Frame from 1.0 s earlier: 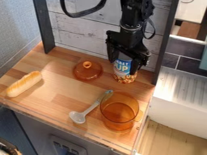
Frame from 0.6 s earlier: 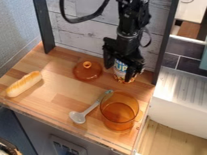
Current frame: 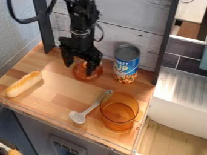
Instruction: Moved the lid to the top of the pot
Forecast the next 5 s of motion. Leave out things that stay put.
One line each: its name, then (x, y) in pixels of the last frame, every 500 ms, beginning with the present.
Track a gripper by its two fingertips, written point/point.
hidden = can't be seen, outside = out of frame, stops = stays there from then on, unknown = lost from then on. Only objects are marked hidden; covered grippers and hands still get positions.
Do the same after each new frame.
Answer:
orange transparent lid: (88, 71) (88, 71) (88, 70) (87, 70) (85, 70) (71, 61) (75, 54) (103, 74) (117, 95) (118, 106) (118, 107)
black robot gripper: (68, 67)/(89, 76) (67, 62)/(86, 68) (72, 64)/(90, 70) (77, 65)/(92, 70) (79, 66)/(88, 69) (64, 57)/(75, 60) (66, 50)/(79, 53) (94, 68)/(107, 73) (109, 89)/(121, 95) (109, 99)/(120, 107) (106, 95)/(121, 107)

